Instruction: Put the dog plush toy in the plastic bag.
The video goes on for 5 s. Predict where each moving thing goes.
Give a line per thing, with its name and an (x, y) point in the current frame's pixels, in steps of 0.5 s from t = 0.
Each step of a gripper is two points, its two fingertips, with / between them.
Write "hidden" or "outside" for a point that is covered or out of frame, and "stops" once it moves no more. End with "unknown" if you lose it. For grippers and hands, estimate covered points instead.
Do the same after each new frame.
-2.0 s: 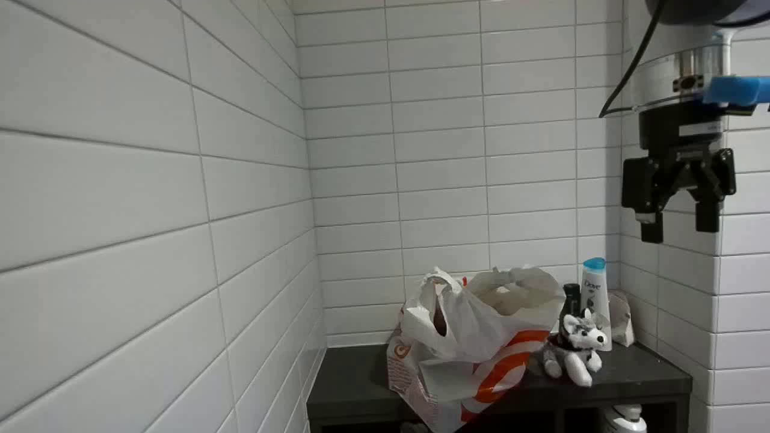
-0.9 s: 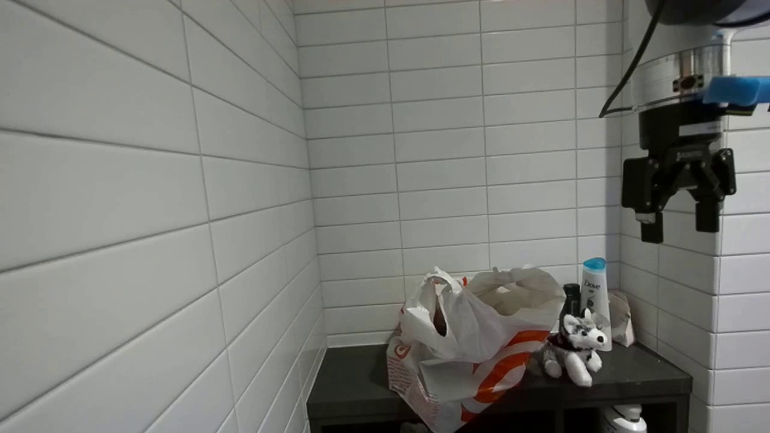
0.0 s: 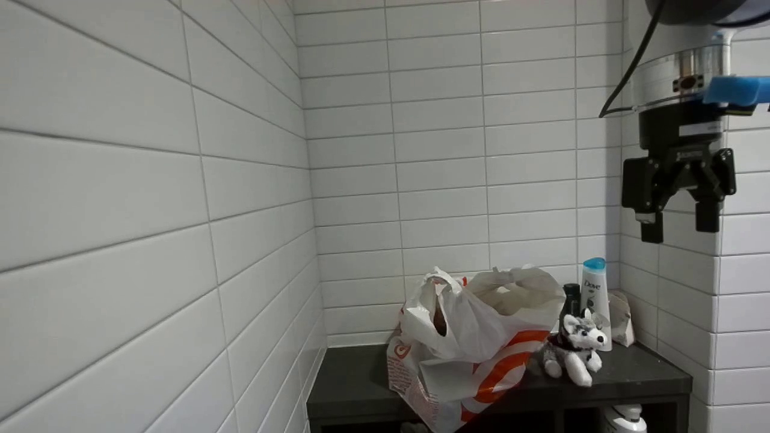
gripper: (704, 234)/(654, 244) (704, 234)/(654, 244) (698, 233)/(647, 243) (693, 240)/(642, 249) (688, 244)/(636, 253) (681, 254)/(625, 260) (660, 260)/(600, 265) (618, 270)/(558, 274) (616, 271)/(560, 273) (613, 273)/(558, 268) (592, 260)/(542, 250)

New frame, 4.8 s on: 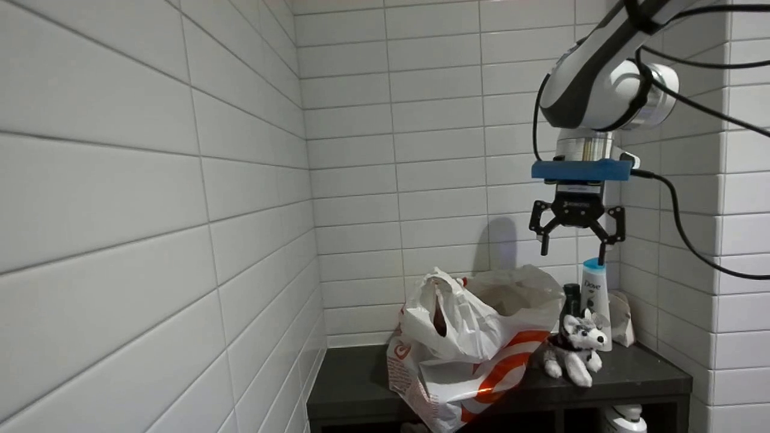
gripper: (599, 267)/(547, 258) (577, 257)/(533, 245) (561, 283)/(526, 270) (574, 282)/(548, 269) (584, 285)/(561, 273) (593, 294)/(572, 282) (589, 312)/(568, 300) (582, 319)/(563, 308) (593, 315)/(574, 304) (591, 324)/(572, 313) (590, 327)/(570, 316)

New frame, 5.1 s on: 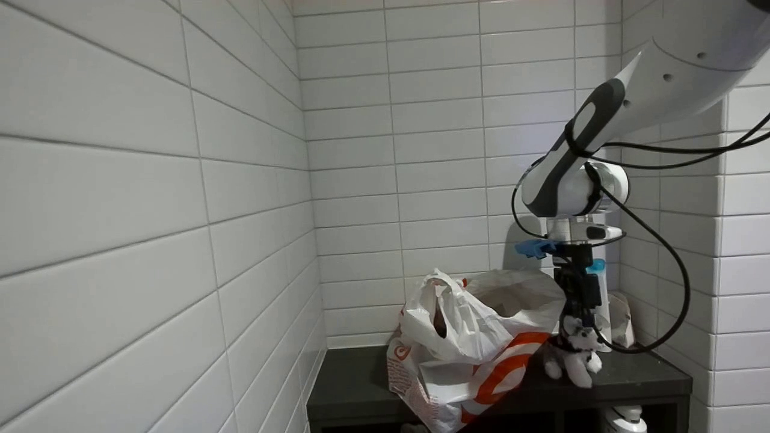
grey and white husky plush toy: (573, 349) (571, 351) (570, 354) (572, 351) (572, 346) (570, 333) (576, 315) (595, 295) (592, 243) (585, 220) (563, 218)
gripper: (589, 328)/(569, 317) (587, 340)/(567, 330) (578, 343)/(567, 337) (571, 337)/(567, 335) (567, 328)/(565, 327) (563, 315)/(561, 314) (571, 298)/(569, 297) (598, 278)/(596, 276) (598, 227)/(596, 226) (594, 202)/(591, 201) (569, 202)/(566, 200)

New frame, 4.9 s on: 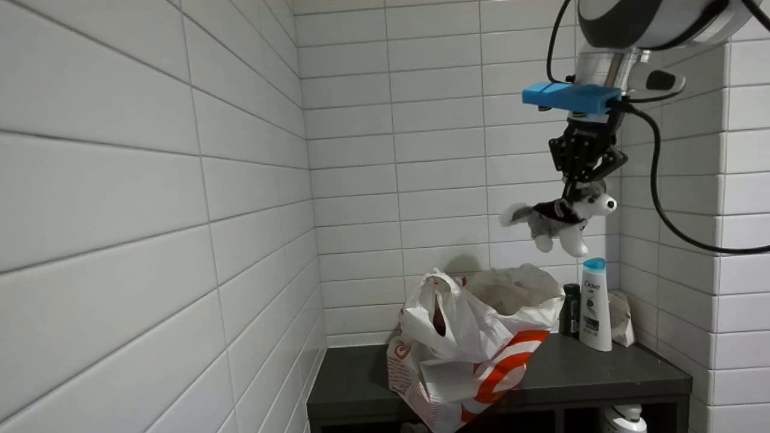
grey and white husky plush toy: (564, 218) (555, 224) (547, 241) (536, 262) (528, 269) (520, 274) (514, 274) (503, 265) (500, 275) (496, 285) (489, 296)
gripper: (572, 202)/(569, 201) (564, 206)/(561, 205) (556, 222)/(553, 221) (545, 244)/(542, 243) (534, 248)/(530, 248) (519, 252)/(516, 252) (517, 256)/(514, 256) (503, 244)/(500, 244) (499, 256)/(497, 256) (494, 267)/(491, 268) (483, 284)/(480, 284)

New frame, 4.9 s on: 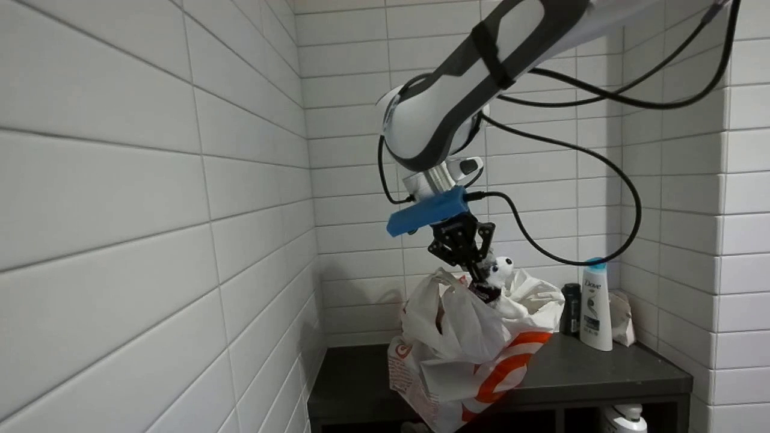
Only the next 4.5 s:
grey and white husky plush toy: (488, 295) (495, 304) (492, 299) (487, 297) (484, 301) (493, 309) (500, 315) stops
gripper: (484, 281)/(481, 282) (490, 292)/(487, 292) (491, 288)/(488, 288) (482, 282)/(479, 283) (479, 277)/(466, 281) (488, 269)/(455, 280) (502, 251)/(460, 265) (539, 214)/(489, 229) (580, 228)/(522, 244) (602, 237)/(543, 251)

